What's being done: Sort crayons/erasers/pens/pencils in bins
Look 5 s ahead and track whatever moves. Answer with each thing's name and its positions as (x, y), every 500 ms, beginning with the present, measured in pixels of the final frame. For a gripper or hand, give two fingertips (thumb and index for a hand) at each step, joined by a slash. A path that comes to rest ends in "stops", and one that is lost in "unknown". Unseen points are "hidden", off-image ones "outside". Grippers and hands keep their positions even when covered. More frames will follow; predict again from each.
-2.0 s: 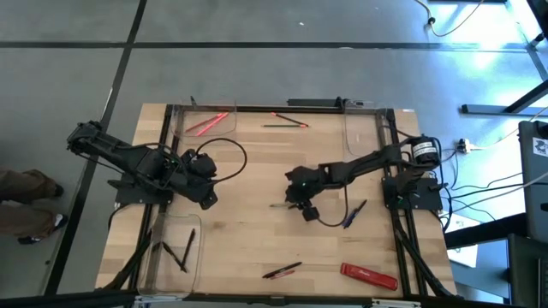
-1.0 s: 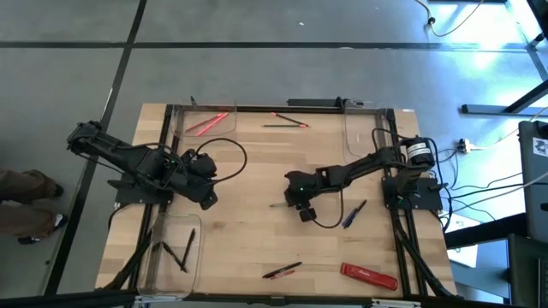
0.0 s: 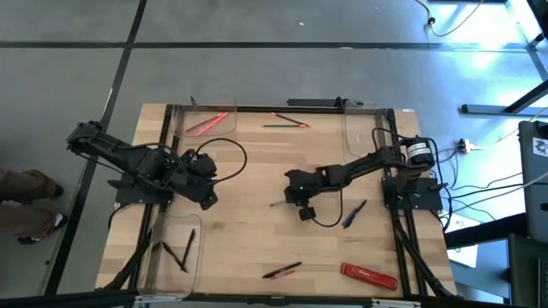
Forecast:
gray crayon: (282, 203) (282, 199) (290, 179) (317, 140) (348, 131) hidden hidden hidden (350, 147) stops
robot's left gripper: (217, 176)/(219, 181) (217, 176)/(219, 181) (217, 176)/(219, 181) (222, 170)/(224, 175) (235, 160)/(237, 165) (238, 153)/(241, 158) (239, 153)/(241, 159) (238, 153)/(240, 159) (237, 148)/(240, 153) (237, 144)/(240, 148) (237, 144)/(240, 148)
robot's right gripper: (290, 201)/(290, 199) (290, 200)/(289, 198) (291, 181)/(291, 179) (318, 142)/(319, 140) (357, 131)/(359, 130) (361, 142)/(363, 142) (361, 143)/(364, 143) (354, 140)/(360, 138) (321, 133)/(323, 126) (302, 129)/(304, 123) (297, 128)/(297, 123)

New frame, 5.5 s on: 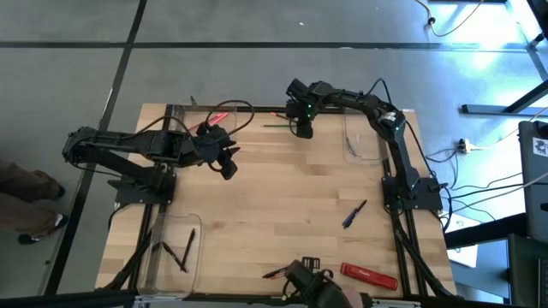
green pencil: (285, 126) (285, 126) (285, 127) (285, 127) (286, 127) (271, 115) (239, 105) (227, 105) (220, 108) (212, 110) (212, 113)
human hand: (330, 301)/(335, 285) (330, 301)/(335, 285) (330, 301)/(335, 285) (330, 301)/(335, 285) (330, 301)/(335, 286) (319, 304)/(325, 290) (281, 305)/(279, 296) (267, 306)/(262, 298) (257, 306)/(253, 299) (248, 306)/(243, 299) (250, 306)/(245, 300)
robot's left gripper: (237, 144)/(240, 148) (237, 144)/(240, 148) (237, 144)/(240, 148) (237, 144)/(240, 148) (237, 144)/(240, 148) (236, 143)/(239, 148) (228, 137)/(231, 141) (224, 132)/(227, 137) stops
robot's right gripper: (300, 128)/(300, 122) (302, 130)/(302, 124) (304, 131)/(304, 126) (303, 129)/(303, 128) (303, 130)/(303, 129) (291, 120)/(291, 119) (257, 109)/(257, 108) (229, 113)/(229, 111) (226, 119)/(226, 117) (227, 120)/(228, 118) (230, 124)/(231, 122)

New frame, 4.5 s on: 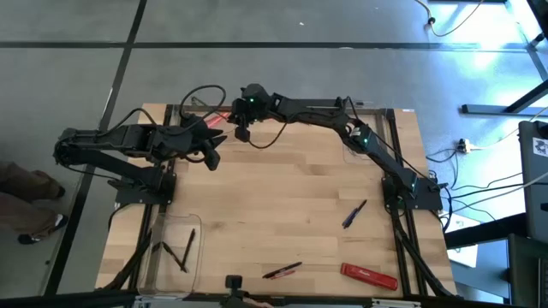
human hand: (248, 306)/(243, 299) (250, 306)/(245, 300) (251, 306)/(247, 298) (252, 305)/(247, 295) (274, 306)/(271, 298) outside outside outside outside outside outside
robot's left gripper: (224, 132)/(227, 137) (224, 132)/(227, 137) (224, 132)/(227, 137) (224, 132)/(227, 137) (224, 132)/(227, 137) (225, 138)/(227, 143) (228, 161)/(229, 167) (240, 189)/(240, 195) (258, 237)/(259, 243) (258, 260)/(259, 266) (265, 272)/(265, 278)
robot's right gripper: (227, 120)/(228, 118) (230, 124)/(231, 122) (231, 124)/(231, 122) (230, 123)/(231, 118) (243, 112)/(244, 107) (278, 117)/(278, 111) (295, 168)/(292, 163) (306, 192)/(302, 186) (337, 190)/(332, 183) (347, 209)/(342, 203) (343, 216)/(337, 209)

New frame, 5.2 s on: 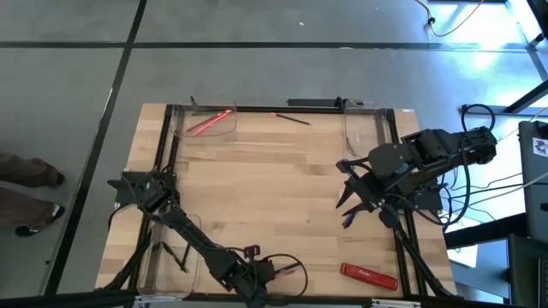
robot's left gripper: (268, 275)/(268, 281) (269, 273)/(269, 279) (268, 272)/(268, 277) (269, 272)/(270, 278) (263, 265)/(263, 270) (263, 267)/(263, 267) (262, 267)/(262, 267) (264, 267)/(264, 267) (262, 272)/(262, 272) stops

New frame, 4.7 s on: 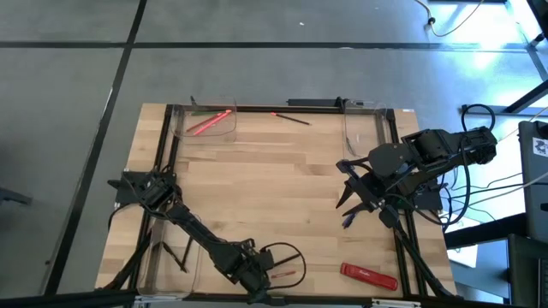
black pen: (281, 262) (279, 263) (280, 262) (280, 262) (280, 263) (280, 263) (281, 263) (281, 262) (279, 261) (272, 253) (257, 248)
robot's left gripper: (262, 271)/(262, 271) (261, 269)/(262, 274) (262, 268)/(264, 272) (263, 268)/(264, 272) (262, 268)/(263, 272) (261, 267)/(262, 271) (261, 268)/(261, 269) (260, 270)/(260, 270) (263, 273)/(263, 273) (253, 264)/(253, 264) (240, 263)/(240, 263)

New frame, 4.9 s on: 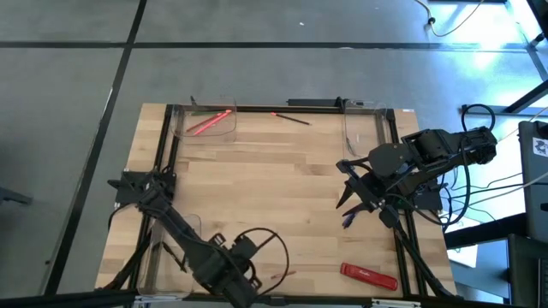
black pen: (260, 246) (242, 253) (200, 248) (176, 243) (175, 244) hidden hidden hidden hidden hidden hidden
robot's left gripper: (241, 261)/(241, 261) (225, 272)/(225, 272) (188, 265)/(188, 265) (160, 260)/(160, 260) (164, 258)/(164, 258) (166, 258)/(170, 260) (182, 252)/(187, 254) (218, 224)/(222, 227) (225, 221)/(228, 225) stops
robot's right gripper: (343, 216)/(337, 209) (343, 217)/(338, 210) (343, 217)/(337, 210) (343, 217)/(337, 210) (335, 205)/(330, 197) (335, 205)/(331, 198) (346, 195)/(343, 188) (357, 214)/(354, 209) (356, 218)/(353, 212) (352, 228)/(348, 223) (352, 229)/(348, 225)

